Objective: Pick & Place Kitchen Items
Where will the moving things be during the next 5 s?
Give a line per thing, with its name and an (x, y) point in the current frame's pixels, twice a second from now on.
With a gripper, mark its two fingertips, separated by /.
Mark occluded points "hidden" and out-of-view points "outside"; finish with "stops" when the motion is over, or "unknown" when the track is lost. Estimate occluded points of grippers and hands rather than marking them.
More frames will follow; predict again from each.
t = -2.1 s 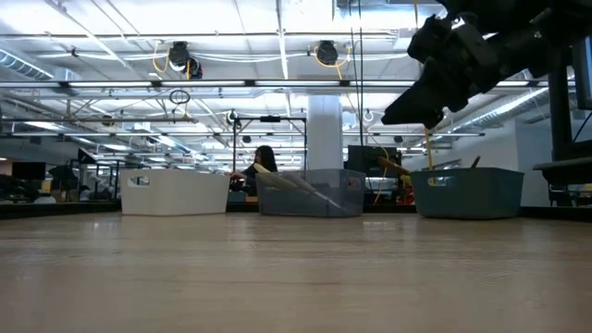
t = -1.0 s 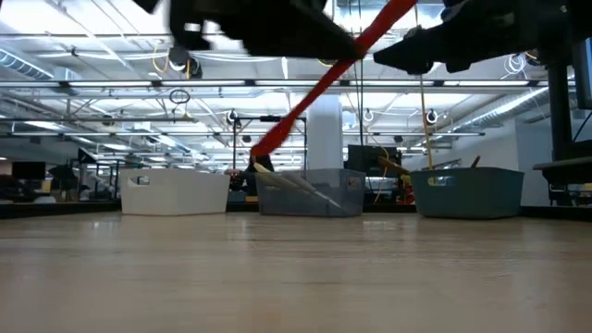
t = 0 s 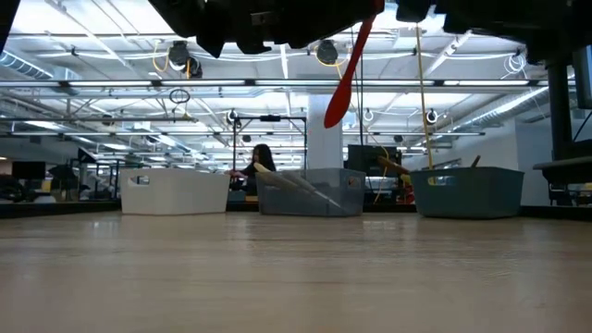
red plastic spoon: (353, 62) (352, 63) (367, 72) (391, 90) (416, 87) (441, 123) (465, 167) (458, 181) (451, 185) stops
robot's left gripper: (371, 0)/(368, 1) (371, 1)/(367, 2) outside (379, 37)/(373, 30) (373, 64)/(373, 59) (372, 64)/(372, 59) (370, 71)/(368, 67) (371, 65)/(366, 58) (370, 64)/(366, 55) (313, 2)/outside outside
robot's right gripper: outside outside outside (381, 4)/(376, 6) (397, 41)/(395, 40) (419, 98)/(419, 96) (436, 146)/(434, 143) (432, 157)/(430, 149) (421, 135)/(421, 125) (423, 77)/(422, 76) (444, 30)/(438, 36)

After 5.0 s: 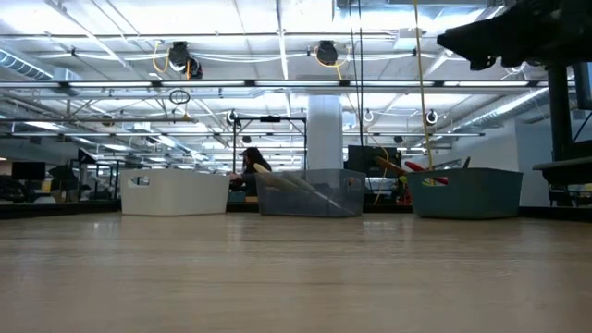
robot's left gripper: outside outside (137, 27)/(120, 14) (128, 40)/(108, 29) (129, 50)/(110, 43) (130, 58)/(111, 50) (115, 60)/(87, 52) (115, 62)/(87, 56) (116, 58)/(88, 50) stops
robot's right gripper: (444, 30)/(438, 36) (490, 18)/(476, 26) (506, 22)/(498, 26) (500, 39)/(500, 40) (502, 57)/(502, 57) (501, 65)/(501, 65) (499, 77)/(499, 77) stops

